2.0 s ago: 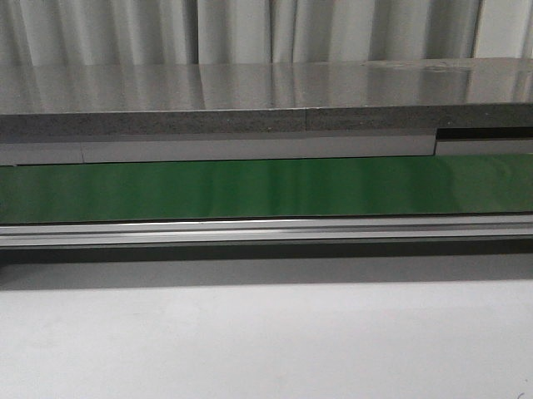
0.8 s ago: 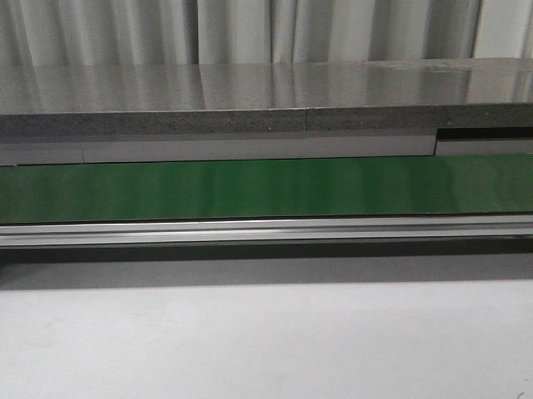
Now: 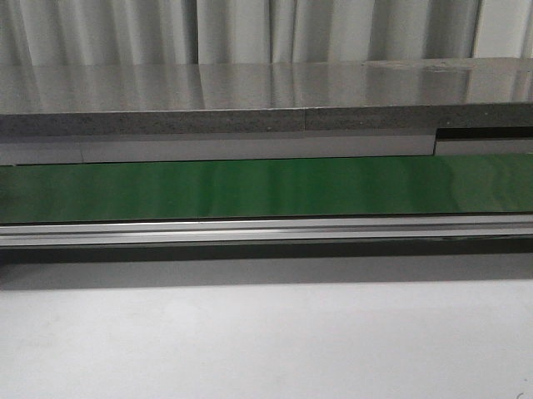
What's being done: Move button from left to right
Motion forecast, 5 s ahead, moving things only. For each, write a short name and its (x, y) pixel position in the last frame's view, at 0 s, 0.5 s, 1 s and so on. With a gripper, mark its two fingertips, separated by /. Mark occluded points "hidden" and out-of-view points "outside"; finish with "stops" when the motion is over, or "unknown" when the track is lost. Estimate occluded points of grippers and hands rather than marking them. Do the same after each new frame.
black push button with yellow cap: hidden hidden (2, 180) (30, 181) (66, 180) (105, 180) (147, 179) (187, 177) (227, 177) (268, 176) (309, 175)

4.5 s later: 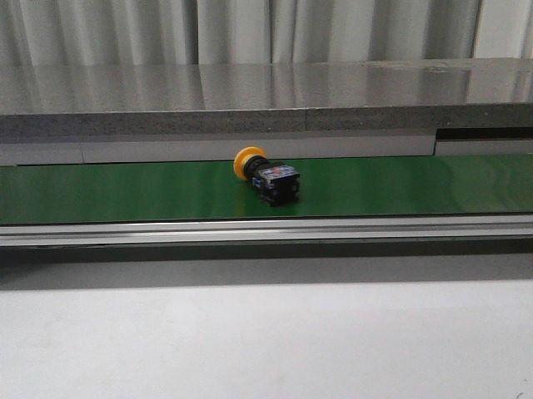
black push button with yellow cap: (268, 176) (309, 175) (349, 174) (390, 173) (429, 172) (455, 177) hidden hidden hidden hidden hidden
robot's right gripper: outside outside outside (508, 41)/outside (439, 136)/(481, 125) (430, 185)/(465, 175) (448, 176)/(476, 171) outside outside outside outside

